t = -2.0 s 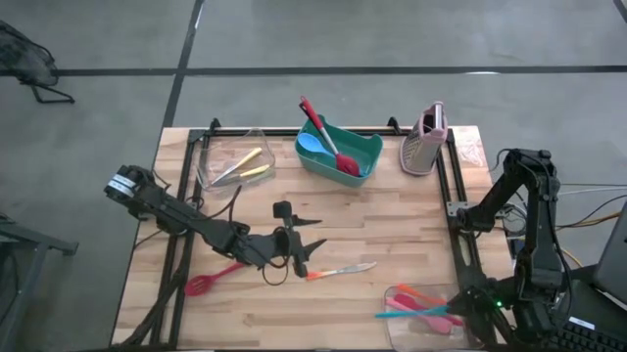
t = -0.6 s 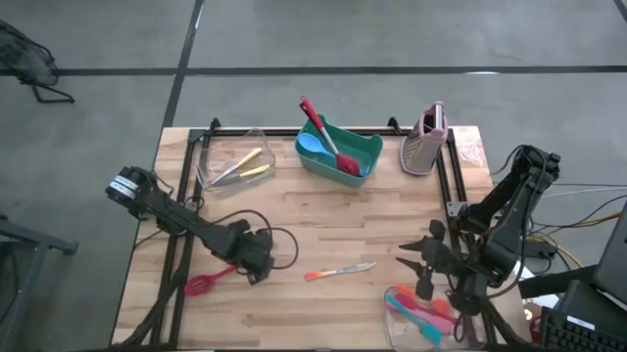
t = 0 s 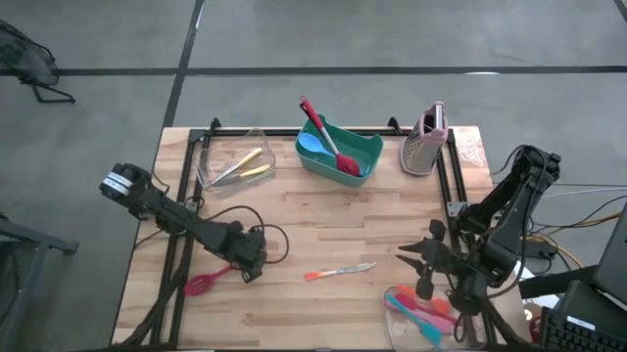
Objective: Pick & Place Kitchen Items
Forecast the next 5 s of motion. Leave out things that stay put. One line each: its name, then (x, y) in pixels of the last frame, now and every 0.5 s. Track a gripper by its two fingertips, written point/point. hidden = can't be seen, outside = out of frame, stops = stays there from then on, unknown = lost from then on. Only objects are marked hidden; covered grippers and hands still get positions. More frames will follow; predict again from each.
pink slotted spoon: (214, 278) (234, 260) (280, 219) (315, 169) (342, 156) stops
robot's left gripper: (252, 254)/(256, 262) (269, 246)/(271, 251) (298, 219)/(300, 225) (332, 170)/(331, 176) (363, 159)/(362, 165) (360, 150)/(358, 159) (350, 144)/(348, 153) (332, 197)/(331, 207) (326, 245)/(324, 255) (315, 267)/(314, 277) (316, 271)/(315, 280)
robot's right gripper: (396, 255)/(398, 248) (389, 248)/(391, 245) (388, 244)/(389, 242) stops

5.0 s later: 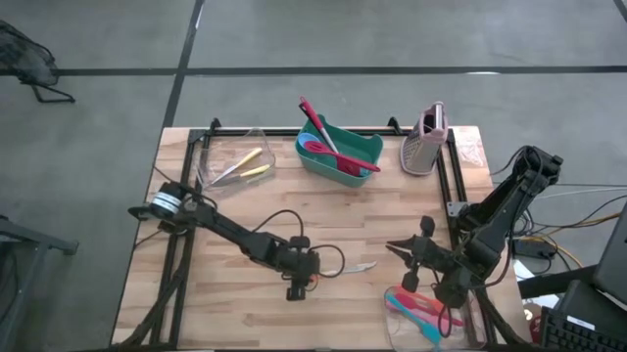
robot's left gripper: (316, 271)/(315, 280) (309, 275)/(308, 277) (309, 271)/(309, 271) (320, 270)/(320, 271) (323, 270)/(323, 271) (325, 271)/(325, 271) (326, 271)/(326, 271) (326, 271)/(326, 271) (326, 271)/(326, 271) (329, 272)/(329, 273) (322, 277)/(321, 284)
robot's right gripper: (386, 245)/(387, 243) (385, 245)/(387, 241) (385, 242)/(386, 238) (384, 237)/(384, 236) (384, 237)/(384, 236) (384, 237)/(384, 236) (384, 237)/(384, 236) (384, 237)/(384, 236) (384, 237)/(384, 236) (380, 243)/(380, 243) (359, 249)/(359, 248)

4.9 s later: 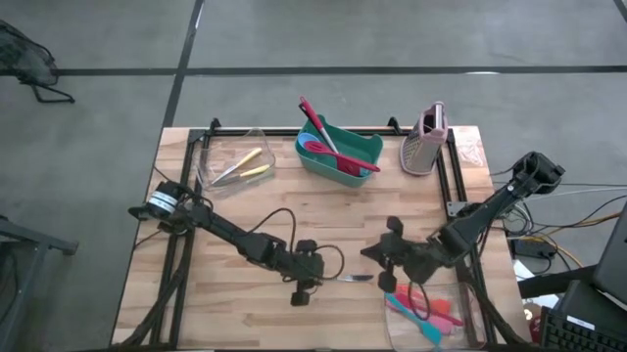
orange-handled knife: (337, 277) (330, 277) (327, 273) (325, 268) (322, 265) (323, 266) (320, 265) (312, 268) (309, 275) (306, 282) (300, 296)
robot's left gripper: (326, 278)/(326, 282) (315, 271)/(314, 280) (314, 262)/(314, 263) (313, 262)/(313, 262) (314, 262)/(314, 263) (318, 263)/(318, 264) (320, 260)/(320, 262) (315, 255)/(315, 257) (304, 257)/(304, 262) (295, 282)/(295, 286) (283, 310)/(282, 314)
robot's right gripper: (361, 253)/(361, 252) (341, 253)/(341, 252) (343, 267)/(343, 266) (356, 259)/(356, 255) (359, 262)/(359, 251) (357, 258)/(357, 252) (354, 256)/(354, 255) (345, 257)/(345, 257) (343, 258)/(343, 257) (324, 263)/(324, 263) (324, 263)/(324, 262)

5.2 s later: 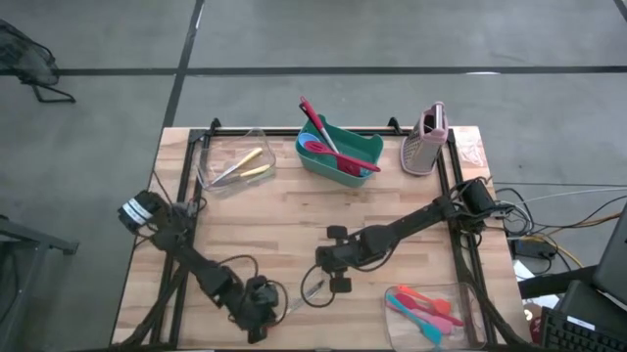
orange-handled knife: (297, 304) (279, 319) (271, 324) (268, 326) (267, 326) (266, 326) (266, 326) (266, 326) (267, 325) (268, 324) (272, 324)
robot's left gripper: (276, 318)/(276, 322) (259, 335)/(259, 339) (255, 348)/outside (257, 350)/outside outside outside outside outside outside outside outside

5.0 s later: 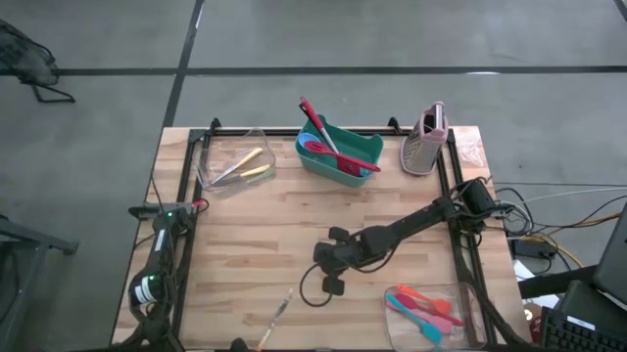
robot's left gripper: outside outside outside (265, 344)/(265, 344) (261, 341)/(261, 341) (264, 350)/(264, 350) outside outside outside outside outside

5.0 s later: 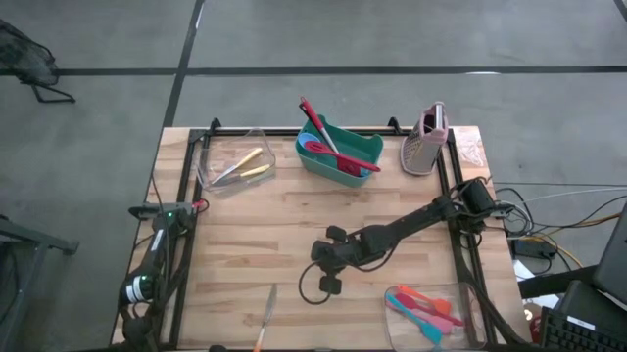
orange-handled knife: (265, 322) (265, 322) (265, 320) (264, 319) (264, 318) (250, 327) (236, 340) (233, 324) (234, 265) (237, 190) (237, 173)
robot's left gripper: outside outside outside outside (260, 350)/outside outside outside (267, 347)/(267, 348) (269, 254)/(269, 255) (274, 182)/(274, 184) (263, 146)/(264, 147)

